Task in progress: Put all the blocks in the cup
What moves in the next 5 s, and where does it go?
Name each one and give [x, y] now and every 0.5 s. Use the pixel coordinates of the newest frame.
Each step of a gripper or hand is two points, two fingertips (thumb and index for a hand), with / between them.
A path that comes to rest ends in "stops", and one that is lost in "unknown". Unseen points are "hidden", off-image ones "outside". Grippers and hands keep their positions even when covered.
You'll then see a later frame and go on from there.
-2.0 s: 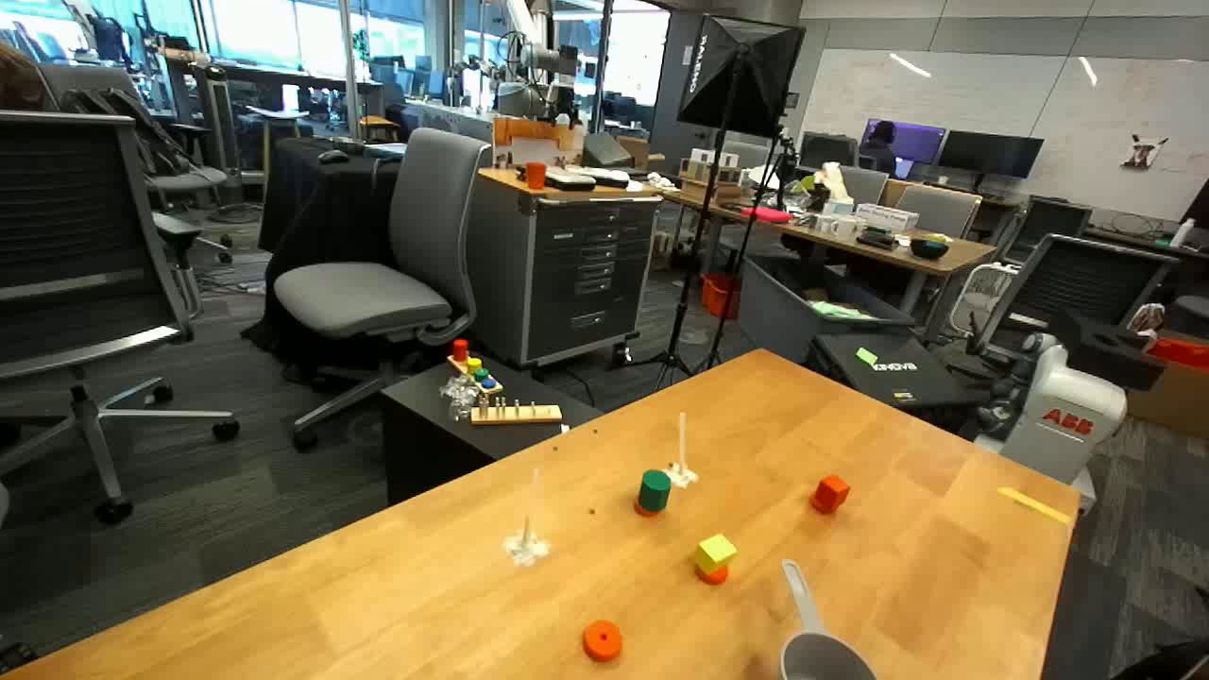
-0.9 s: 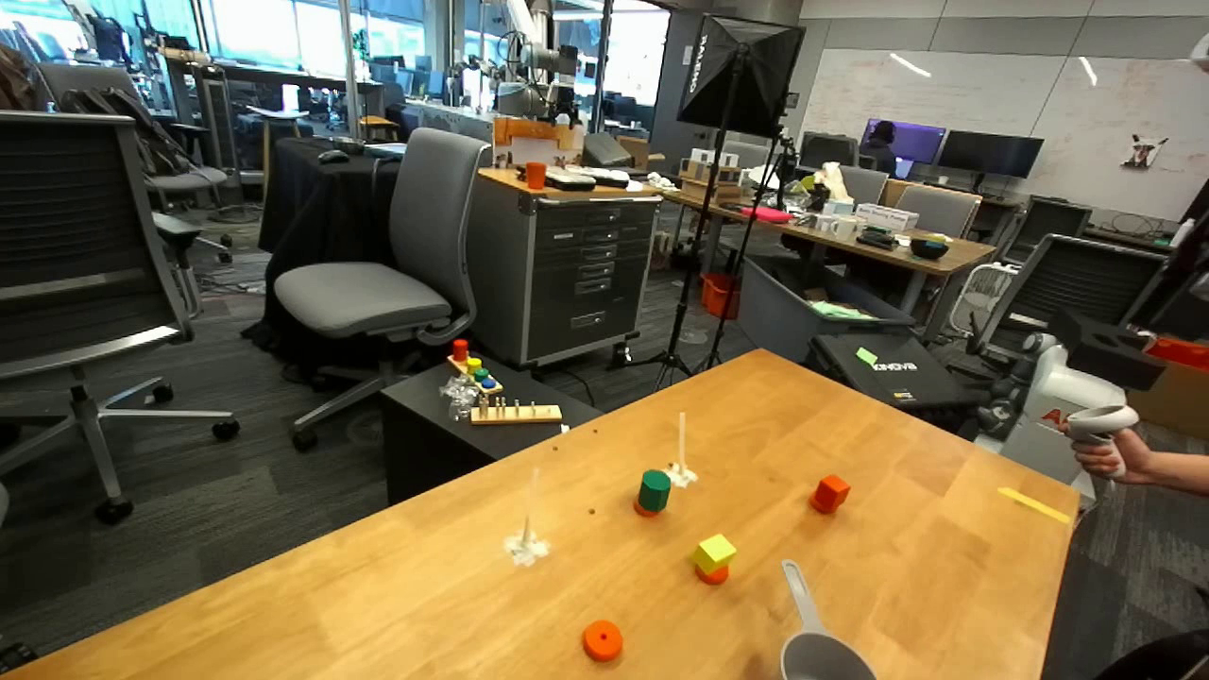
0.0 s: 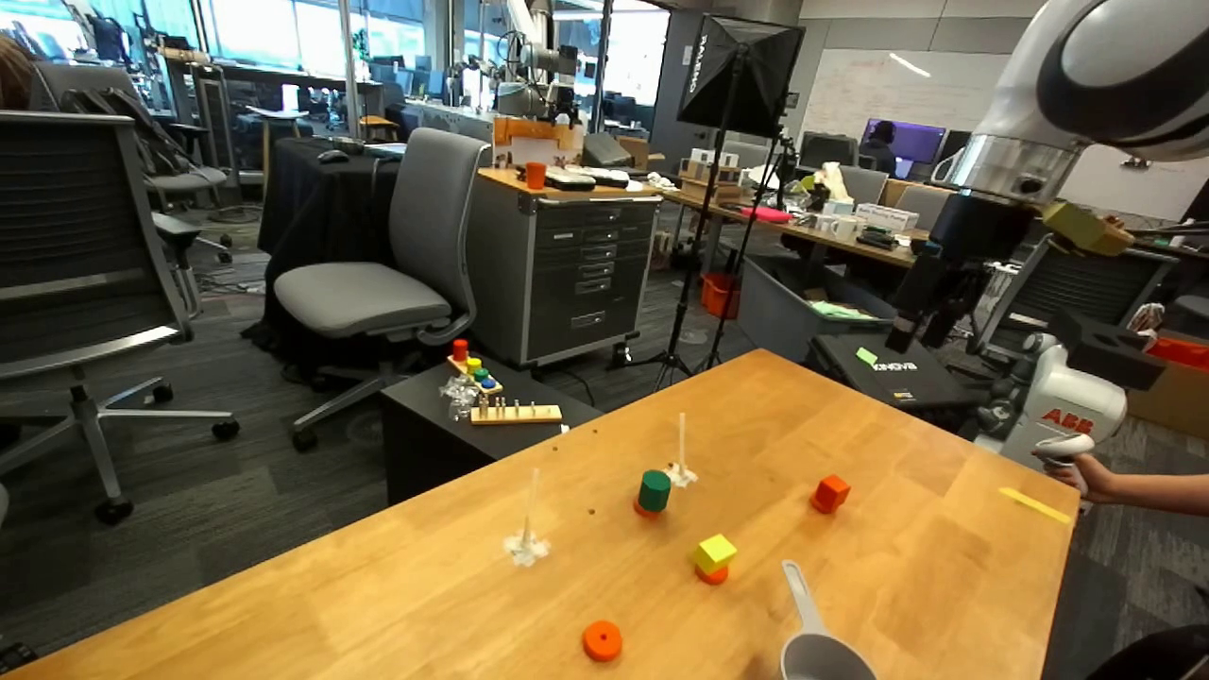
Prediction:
red cube block: [831, 491] [831, 491] [831, 491] [831, 491] [831, 491] [831, 491] [831, 491] [831, 491] [831, 491] [833, 491] [852, 520]
white VR controller: [1064, 459] [1137, 481] [1166, 502] [1148, 518] [1130, 534] [1129, 538] [1119, 540] [1117, 544] [1120, 544] [1156, 521] hidden
human hand: [1067, 455]/[1045, 467] [1141, 477]/[1111, 488] [1167, 499]/[1122, 493] [1150, 515]/[1105, 510] [1132, 531]/[1088, 527] [1131, 535]/[1086, 531] [1121, 536]/[1078, 534] [1119, 540]/[1075, 538] [1122, 540]/[1078, 538] [1156, 517]/[1109, 515] outside
gripper: [929, 347]/[896, 352] [927, 379]/[890, 386] [926, 393]/[889, 402] [912, 438]/[875, 451] [890, 456]/[854, 473] [876, 475]/[842, 495] [870, 478]/[836, 498] [858, 482]/[825, 502] [846, 498]/[830, 509] [843, 498]/[830, 506] [845, 481]/[832, 489]

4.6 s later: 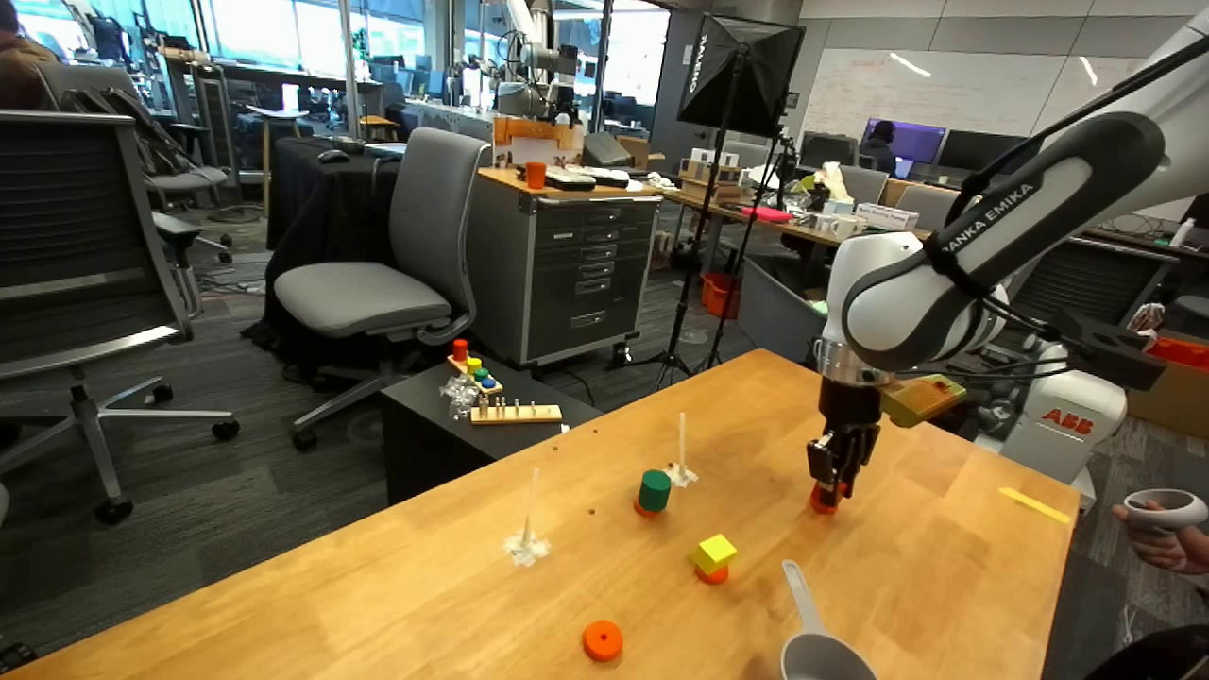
red cube block: [833, 491] [856, 527] [880, 563] [896, 599] [871, 608] [843, 606] [831, 637] [818, 678] stops
white VR controller: [1164, 516] hidden hidden hidden [1207, 546] [1207, 557] [1207, 563] [1206, 553] [1161, 473] [1134, 449] [1192, 437]
human hand: [1164, 512]/[1116, 510] outside outside outside [1207, 542]/[1159, 543] [1207, 553]/[1161, 554] [1207, 559]/[1172, 560] [1206, 549]/[1169, 549] [1161, 469]/[1111, 465] [1136, 444]/[1092, 452] [1194, 436]/[1161, 446]
gripper: [843, 498]/[830, 506] [848, 476]/[835, 485] [886, 522]/[877, 535] [916, 605]/[915, 629] [883, 604]/[882, 631] [854, 601]/[852, 631] [856, 621]/[855, 653] [862, 609]/[858, 674] [864, 535]/[848, 589] [868, 440]/[840, 457] [877, 439]/[853, 451]

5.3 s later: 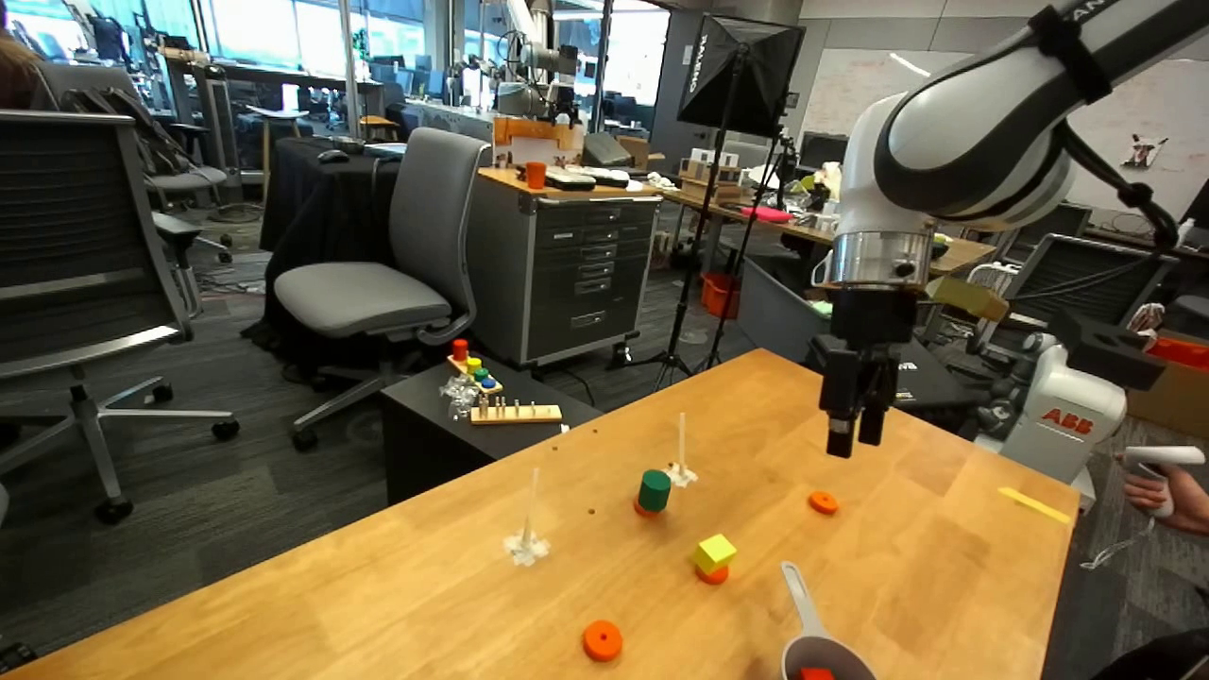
white VR controller: [1158, 467] [1131, 477] [1131, 480] [1133, 481] [1121, 486] [1108, 496] [1102, 495] [1106, 492] [1138, 487] [1186, 460] [1207, 438]
human hand: [1158, 465]/[1120, 461] [1135, 475]/[1094, 471] [1135, 478]/[1092, 473] [1137, 479]/[1092, 474] [1123, 484]/[1079, 483] [1109, 494]/[1075, 499] [1105, 494]/[1075, 501] [1108, 490]/[1078, 498] [1140, 485]/[1099, 485] [1187, 458]/[1147, 458] [1207, 436]/[1183, 442]
gripper: [870, 445]/[842, 458] [791, 518]/[747, 539] [783, 519]/[740, 553] [790, 493]/[752, 532] [767, 520]/[726, 559] [759, 528]/[717, 567] [748, 537]/[706, 575] [733, 541]/[699, 570] [723, 548]/[705, 563] [716, 560]/[698, 576] [716, 545]/[698, 565]

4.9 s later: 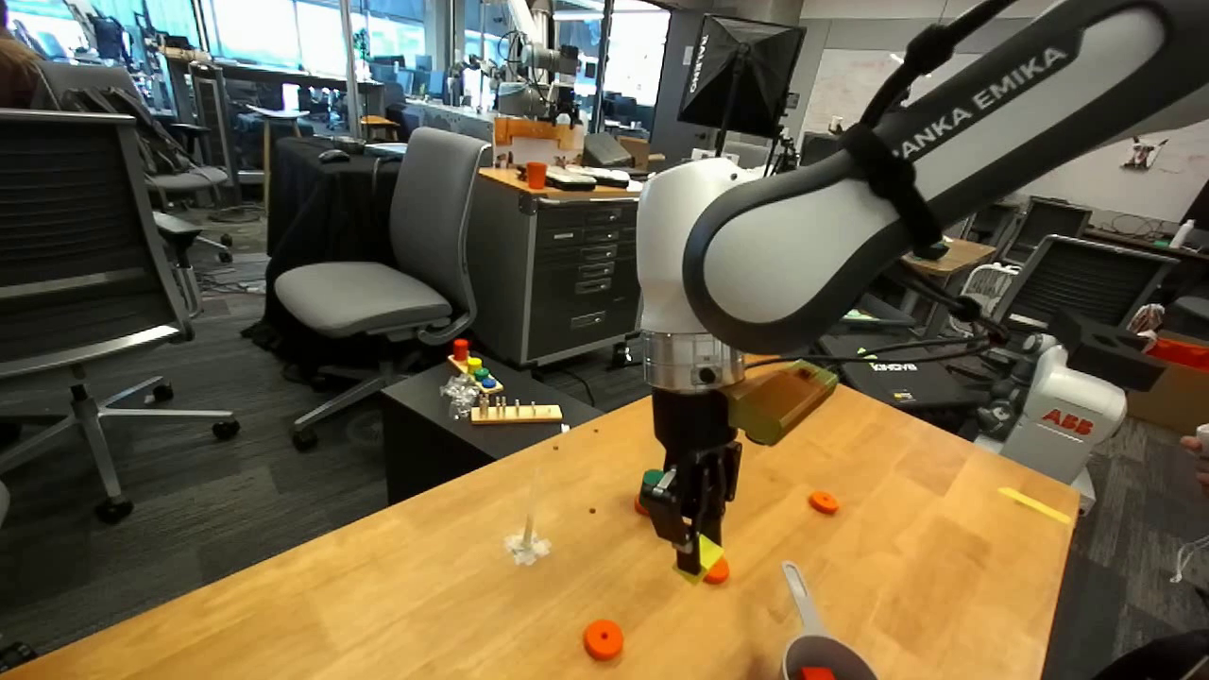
yellow cube block: [699, 557] [765, 587] [858, 652] hidden hidden hidden hidden hidden hidden hidden hidden
white VR controller: [1207, 438] hidden hidden hidden hidden hidden [1064, 444] [1071, 455] [1077, 466] [1073, 475] [1059, 479]
human hand: [1207, 436]/[1183, 442] outside outside [1206, 475]/[1185, 477] [1157, 463]/[1132, 466] [1109, 451]/[1079, 455] [1068, 442]/[1035, 448] [1075, 453]/[1045, 461] [1081, 464]/[1055, 474] [1078, 474]/[1055, 485] [1065, 481]/[1046, 491]
gripper: [709, 550]/[691, 570] [776, 576]/[761, 600] [874, 634]/[866, 667] [896, 599]/[882, 671] [845, 533]/[818, 587] [742, 446]/[702, 480] [707, 446]/[663, 476] [713, 454]/[669, 485] [724, 463]/[682, 494] [716, 457]/[672, 486] [706, 455]/[661, 482]

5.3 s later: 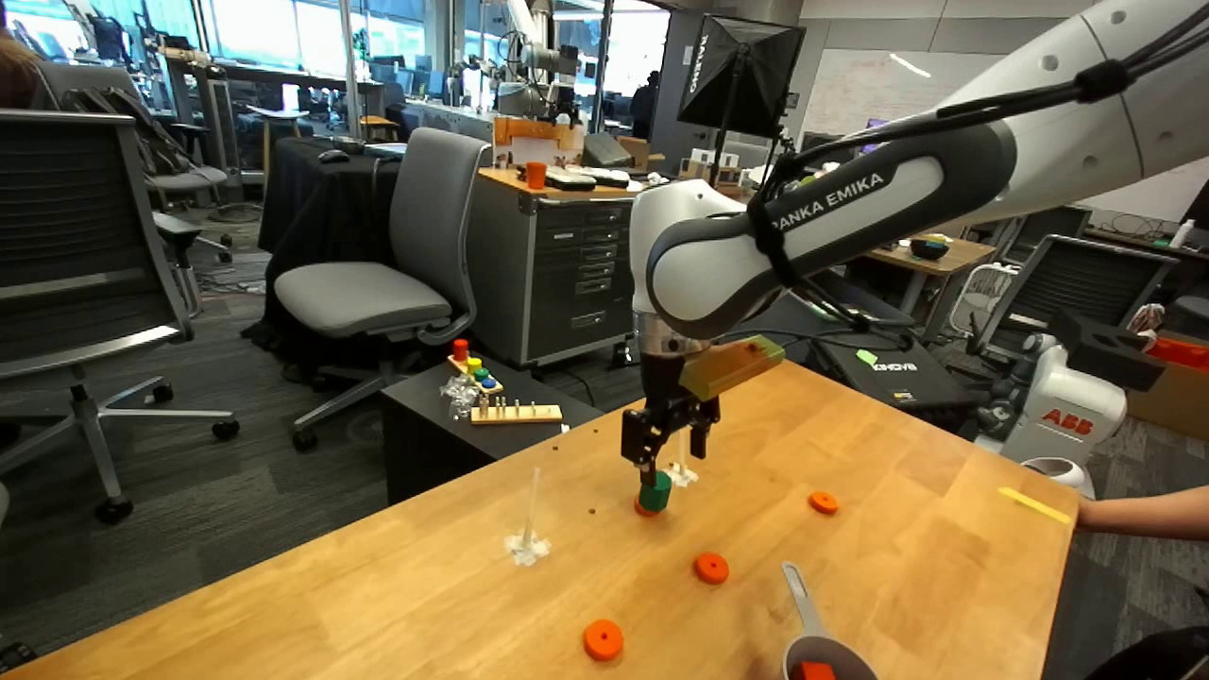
green cylinder block: [654, 489] [654, 489] [654, 489] [654, 488] [657, 474] [661, 460] [688, 471] [782, 552] [877, 633] [963, 678] [924, 666]
gripper: [698, 458]/[652, 485] [688, 465]/[642, 493] [687, 470]/[640, 498] [675, 481]/[648, 498] [675, 482]/[654, 494] [664, 473]/[642, 485] [692, 439]/[671, 452] [763, 497]/[748, 517] [885, 607]/[881, 642] [968, 659]/outside [930, 639]/[931, 678]

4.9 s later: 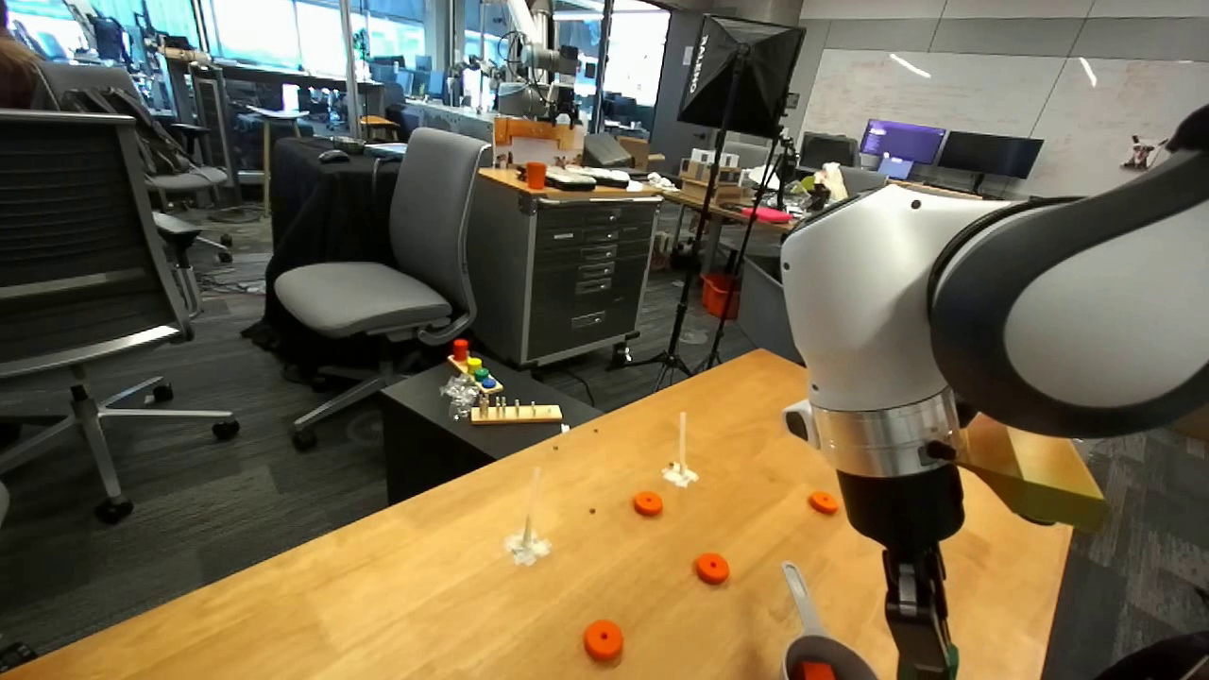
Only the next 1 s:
green cylinder block: [929, 669] [888, 650] hidden
gripper: [936, 642]/outside [895, 626]/[893, 664] [853, 639]/outside

